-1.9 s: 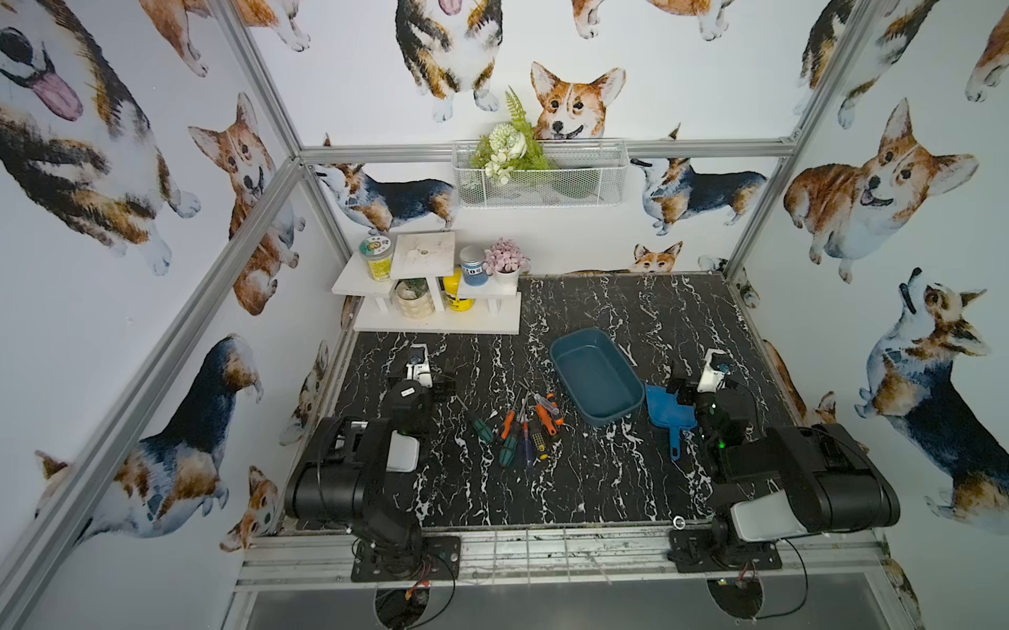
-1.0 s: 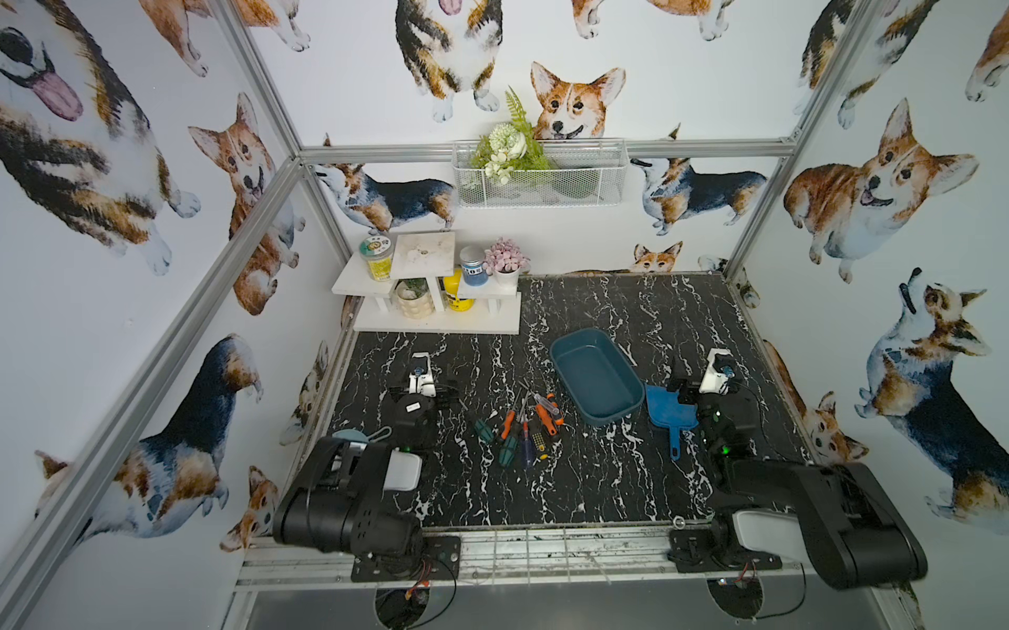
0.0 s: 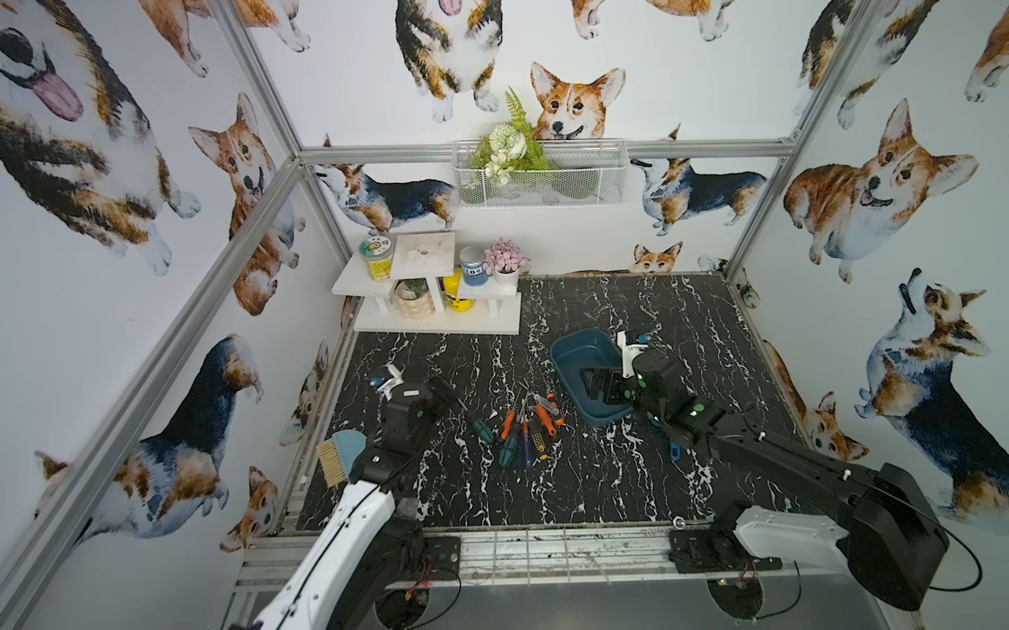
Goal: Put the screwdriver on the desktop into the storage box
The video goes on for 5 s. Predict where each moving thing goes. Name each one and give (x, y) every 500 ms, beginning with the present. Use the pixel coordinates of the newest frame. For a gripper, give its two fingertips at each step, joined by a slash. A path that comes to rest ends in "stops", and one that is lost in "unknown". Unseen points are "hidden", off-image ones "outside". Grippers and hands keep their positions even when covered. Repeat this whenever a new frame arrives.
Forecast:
left gripper: (430, 381)/(456, 398) (474, 409)/(493, 419) (495, 413)/(502, 418) (547, 383)/(554, 388) (607, 370)/(614, 375) (626, 372)/(638, 382) (581, 370)/(599, 386) (486, 386)/(508, 400) (454, 403)/(478, 416) (446, 405)/(471, 417) (443, 404)/(468, 415)
right gripper: (583, 373)/(590, 395) (598, 378)/(601, 400) (606, 377)/(609, 400) (625, 375)/(629, 397) (659, 372)/(660, 394) (670, 370)/(670, 392) (632, 374)/(636, 396) (555, 395)/(564, 417) (539, 394)/(555, 408) stops

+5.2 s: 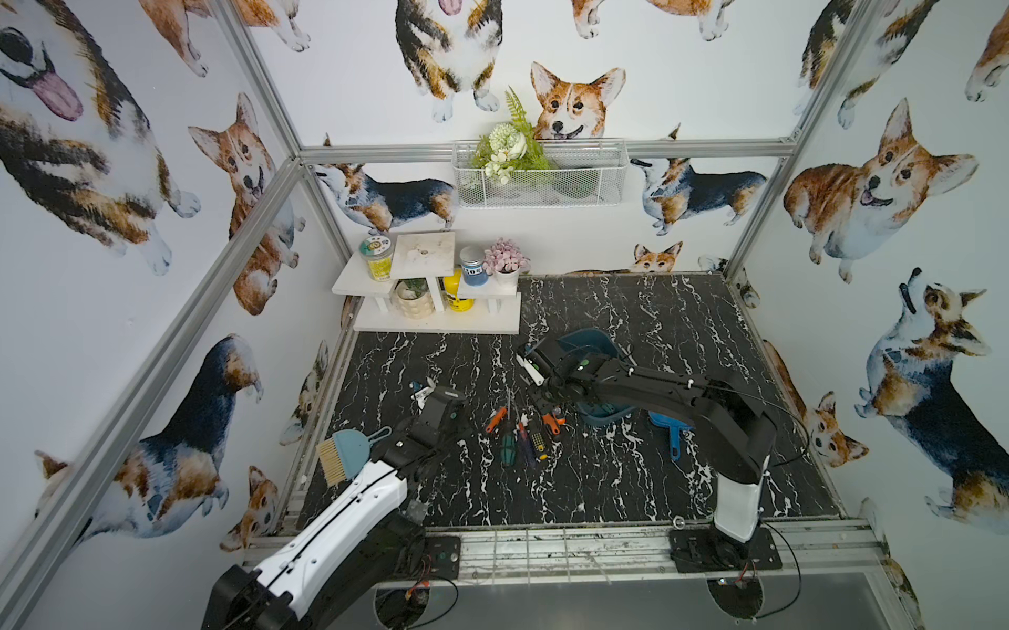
green-handled screwdriver: (509, 439) (499, 438) (502, 439) (508, 440) (511, 441) hidden hidden hidden hidden hidden (612, 380)
left gripper: (441, 403)/(467, 414) (452, 406)/(476, 418) (469, 414)/(492, 427) (494, 426)/(509, 435) (519, 422)/(527, 427) (575, 399)/(582, 404) (630, 392)/(637, 398) (631, 386)/(642, 397) (587, 371)/(606, 387) (488, 378)/(511, 391) (449, 389)/(474, 400)
right gripper: (544, 398)/(550, 403) (574, 385)/(579, 390) (582, 382)/(590, 392) (586, 377)/(595, 392) (606, 369)/(613, 388) (638, 362)/(642, 384) (658, 361)/(661, 383) (668, 362)/(670, 384) (646, 366)/(649, 388) (565, 400)/(576, 420) (523, 431)/(539, 445)

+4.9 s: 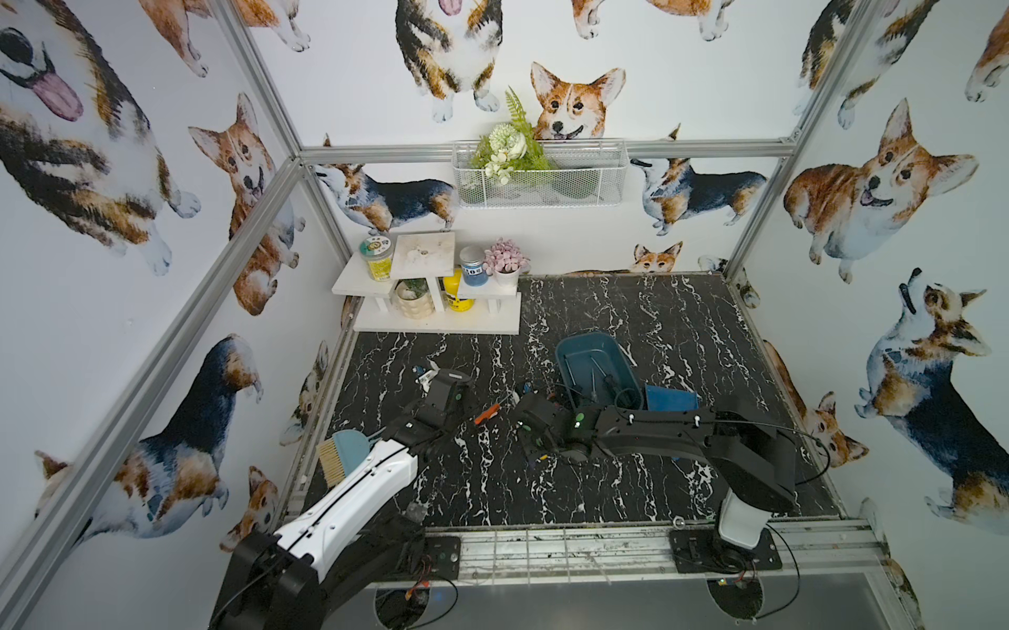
yellow-black screwdriver: (538, 439) hidden hidden hidden hidden hidden (594, 403) stops
left gripper: (451, 387)/(476, 398) (443, 392)/(468, 403) (441, 394)/(467, 405) (439, 395)/(464, 406) (445, 387)/(470, 399) (472, 387)/(499, 400) (476, 390)/(502, 398) (476, 405)/(499, 410) (481, 410)/(493, 414) (473, 395)/(481, 398) (552, 391)/(560, 394)
right gripper: (522, 428)/(538, 444) (528, 440)/(542, 449) (533, 446)/(541, 450) (535, 444)/(543, 449) (550, 425)/(557, 430) (594, 397)/(601, 402) (590, 395)/(603, 406) (599, 385)/(609, 402) (601, 384)/(610, 403) (602, 381)/(612, 400) (629, 372)/(634, 392)

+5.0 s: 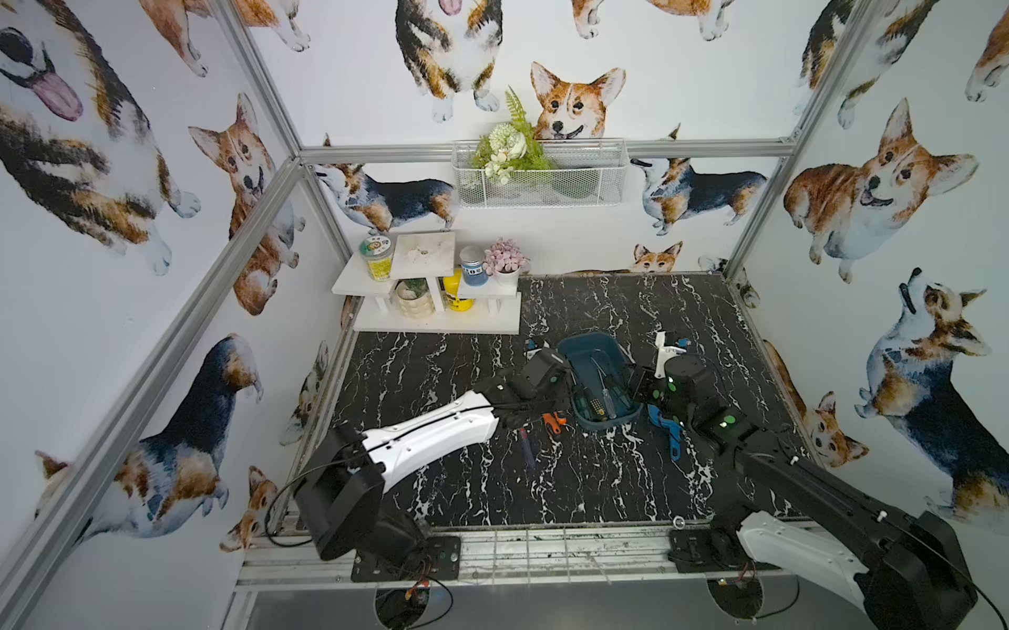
blue-red screwdriver: (525, 441) (525, 441) (525, 441) (525, 441) hidden hidden hidden hidden hidden (594, 398) hidden
left gripper: (552, 391)/(560, 394) (607, 394)/(615, 397) (608, 394)/(621, 400) (593, 391)/(611, 400) (541, 435)/(559, 440) (533, 444)/(541, 447) (558, 417)/(566, 420) (600, 392)/(609, 396) (597, 396)/(611, 401) (585, 387)/(602, 396) (481, 402)/(501, 414)
right gripper: (629, 372)/(634, 392) (654, 373)/(657, 394) (653, 373)/(656, 394) (645, 373)/(648, 394) (636, 373)/(641, 394) (635, 373)/(640, 394) (636, 373)/(640, 394) (640, 373)/(645, 394) (641, 373)/(646, 394) (637, 372)/(642, 392) (555, 403)/(568, 421)

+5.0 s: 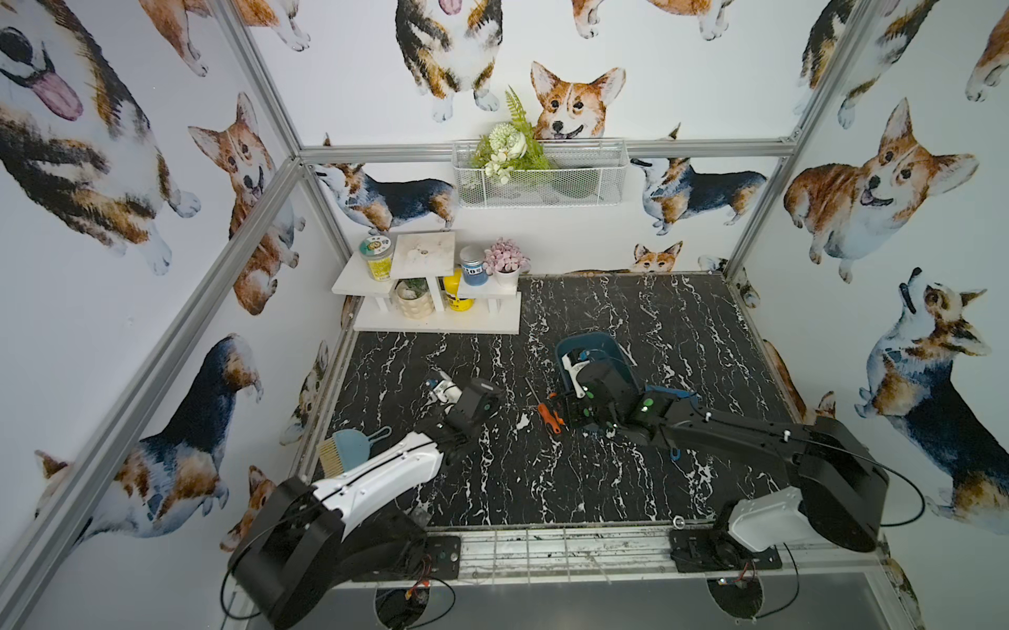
thick orange screwdriver: (545, 416) hidden hidden (549, 384) hidden (594, 386) (594, 386) (594, 386) (594, 386) hidden hidden
left gripper: (481, 402)/(501, 414) (438, 419)/(461, 430) (420, 428)/(443, 438) (427, 425)/(451, 435) (477, 402)/(497, 414) (524, 402)/(540, 412) (545, 404)/(561, 411) (554, 410)/(567, 413) (556, 411)/(565, 414) (587, 390)/(595, 394) (580, 403)/(589, 407)
right gripper: (555, 403)/(568, 421) (543, 416)/(558, 428) (543, 422)/(551, 426) (552, 392)/(559, 396) (593, 383)/(600, 388) (601, 380)/(610, 392) (615, 373)/(622, 391) (626, 368)/(631, 389) (632, 366)/(637, 386) stops

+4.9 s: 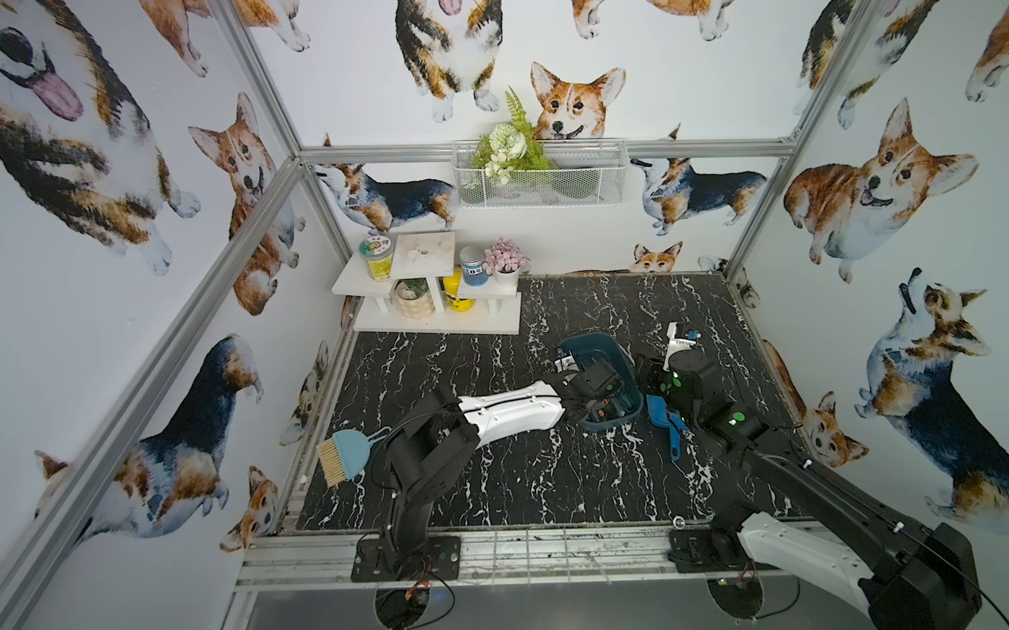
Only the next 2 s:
left gripper: (580, 403)/(588, 406) (577, 403)/(593, 409) (515, 380)/(536, 392) (400, 377)/(450, 380) (390, 388)/(446, 388)
right gripper: (638, 362)/(643, 383) (640, 359)/(645, 380) (683, 361)/(687, 383) (683, 386)/(726, 398) (677, 379)/(730, 390)

